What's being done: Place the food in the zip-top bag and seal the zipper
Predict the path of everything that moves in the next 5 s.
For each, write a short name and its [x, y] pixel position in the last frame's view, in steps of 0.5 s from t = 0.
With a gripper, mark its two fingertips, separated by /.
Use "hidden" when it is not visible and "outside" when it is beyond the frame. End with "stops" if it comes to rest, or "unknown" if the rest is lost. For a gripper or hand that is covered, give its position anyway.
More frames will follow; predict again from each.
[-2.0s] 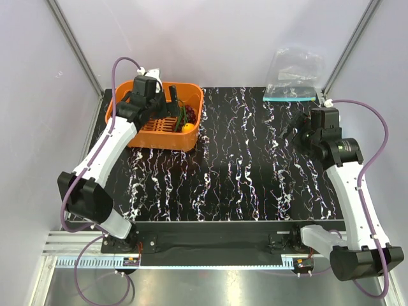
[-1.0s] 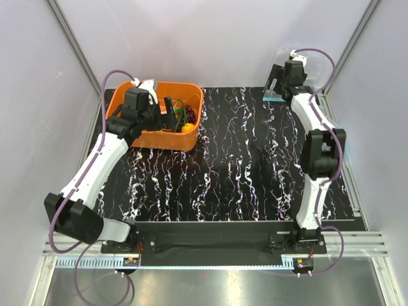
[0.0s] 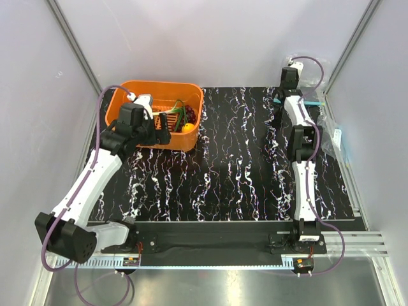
clear zip-top bag with blue zipper: [302, 80] [293, 88] [276, 113] [254, 157] [254, 157] [255, 156] [256, 155] [241, 141] [226, 128] [221, 131] [217, 128]
robot's left gripper: [148, 137]/[170, 136] [154, 123]/[176, 122] [166, 128]/[187, 127] [177, 131]/[198, 132] [176, 130]/[197, 129] [174, 128]/[194, 128] [169, 126]/[188, 125] [173, 124]/[192, 125] [186, 123]/[204, 122] [198, 123]/[215, 124] [201, 124]/[217, 124]
robot's right gripper: [288, 90]/[288, 90] [280, 91]/[280, 91] [263, 121]/[263, 121] [245, 143]/[256, 145] [248, 174]/[258, 169] [248, 176]/[258, 167] [248, 175]/[249, 174] [233, 135]/[233, 135] [217, 119]/[217, 119] [215, 123]/[215, 123] [219, 120]/[219, 120]

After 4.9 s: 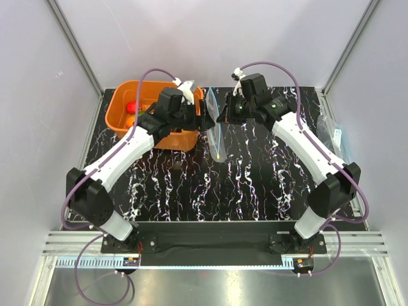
clear zip-top bag with blue zipper: [216, 128] [226, 131] [219, 130] [220, 127] [228, 127] [237, 135] [239, 137] [241, 139] [242, 140] stops
robot's left gripper: [199, 123]/[215, 124] [211, 121]/[213, 121] [212, 122]/[212, 122] [215, 119]/[215, 119] [209, 123]/[210, 123] [209, 124]/[220, 126] [204, 118]/[221, 117] [154, 106]/[170, 93] [159, 118]/[168, 100] [165, 113]/[166, 106] [166, 100]/[166, 99]
robot's right gripper: [218, 120]/[218, 120] [225, 122]/[225, 122] [233, 121]/[236, 121] [232, 127]/[233, 127] [255, 123]/[255, 123] [257, 127]/[257, 127] [256, 135]/[256, 135] [257, 135]/[257, 135] stops

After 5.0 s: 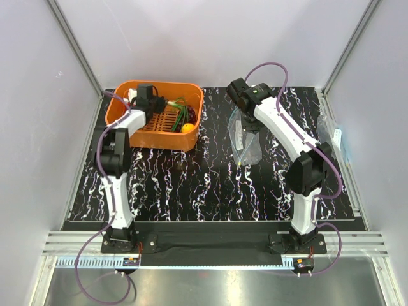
clear zip-top bag with blue zipper: [245, 138] [246, 138] [250, 138] [248, 139] [247, 138] [246, 138] [247, 139] [252, 145] [254, 147] [260, 144] [255, 156]
green onion: [176, 110] [175, 92] [200, 103] [211, 117] [222, 129] [228, 138] [229, 132] [228, 133] [227, 134] [227, 139] [228, 144]
robot's left gripper: [166, 101]/[166, 101] [171, 71]/[172, 71] [198, 87]/[198, 87] [208, 98]/[208, 98] [222, 108]/[223, 108] [228, 120]/[228, 120] [232, 111]/[232, 111] [230, 113]/[230, 113] [233, 113]/[234, 113] [236, 126]/[236, 126] [237, 127]/[238, 127]
robot's right gripper: [256, 132]/[256, 132] [257, 132]/[257, 132] [258, 130]/[258, 130] [254, 132]/[254, 132] [253, 131]/[253, 131] [252, 131]/[252, 131] [250, 132]/[250, 132] [246, 134]/[246, 134] [241, 136]/[241, 136] [239, 129]/[239, 129] [237, 138]/[237, 138]

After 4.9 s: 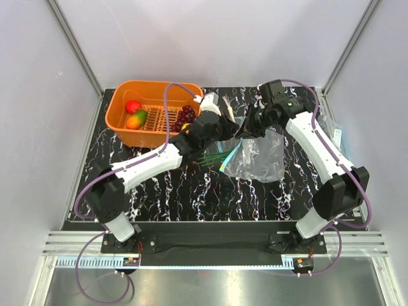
clear zip-top bag with blue zipper: [253, 154] [264, 175] [268, 177] [271, 180] [272, 180] [271, 176] stops
green onion: [227, 142] [231, 159] [234, 163] [236, 168] [237, 171] [242, 170] [245, 179] [249, 183] stops
robot's left gripper: [237, 126]/[238, 126] [239, 143]/[239, 143] [243, 150]/[243, 150] [242, 153]/[243, 153] [243, 154]/[244, 154] [248, 153]/[248, 153] [249, 163]/[249, 163] [259, 161]/[259, 161] [254, 170]/[255, 169] [257, 167]/[258, 165] [257, 166]/[258, 164]
robot's right gripper: [237, 137]/[237, 137] [236, 149]/[247, 153] [268, 146]/[283, 154] [300, 161]/[316, 177] [297, 171]/[305, 190] [286, 165]/[294, 181] [279, 167]/[288, 181] [276, 169]/[287, 181] [276, 167]/[287, 179] stops

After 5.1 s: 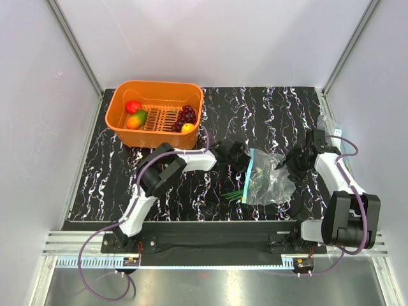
clear zip-top bag with blue zipper: [269, 178] [271, 173] [273, 179] [281, 178] [283, 179] [283, 180] [282, 180] [280, 180] [275, 179] [270, 177] [253, 154]
green onion: [251, 184] [254, 179] [252, 184] [251, 182] [252, 182] [252, 182] [252, 182] [251, 181] [248, 174] [245, 164] [240, 138]
robot's left gripper: [257, 167]/[258, 166] [263, 164]/[269, 159] [257, 170]/[262, 166] [256, 167]/[260, 164] [251, 164]/[256, 159] [235, 161]/[240, 157] [217, 157]/[223, 154] [213, 158]/[219, 156] [210, 156]/[216, 155] [210, 154]/[215, 153] [208, 131]/[211, 131]
robot's right gripper: [276, 169]/[285, 178] [276, 166]/[286, 175] [275, 168]/[292, 182] [290, 163]/[311, 176] [273, 163]/[291, 172] [251, 164]/[268, 167] [252, 170]/[264, 171] [252, 176]/[263, 176] [259, 175]/[261, 175] [255, 168]/[255, 168] [242, 140]/[242, 140]

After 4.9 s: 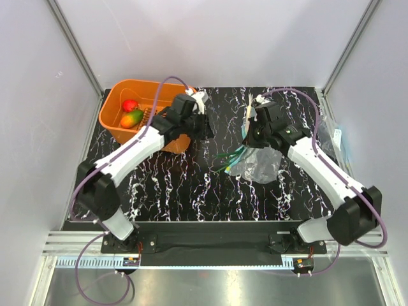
clear zip-top bag with blue zipper: [254, 155] [241, 148] [238, 145] [237, 145] [237, 146] [238, 146] [235, 149] [233, 145] [219, 155] stops
green onion: [241, 139] [231, 135] [229, 133] [229, 133] [229, 133] [229, 133] [229, 135] [231, 141] [216, 159] [214, 161] [213, 160]
robot's left gripper: [210, 135]/[213, 136] [195, 121]/[210, 123] [159, 108]/[178, 108] [192, 108]/[209, 113] [215, 117]/[227, 119] [222, 118]/[227, 119] [227, 120]/[230, 120] [229, 122]/[229, 122] [223, 142]/[223, 142] [222, 142]/[222, 142] [218, 136]/[218, 136]
robot's right gripper: [245, 143]/[245, 143] [230, 137]/[230, 137] [229, 137]/[229, 137] [229, 138]/[229, 138] [229, 138]/[229, 138] [229, 138]/[229, 138] [228, 139]/[228, 139] [227, 142]/[230, 142] [231, 153]/[232, 153] [227, 156]/[235, 157] [226, 157]/[227, 157]

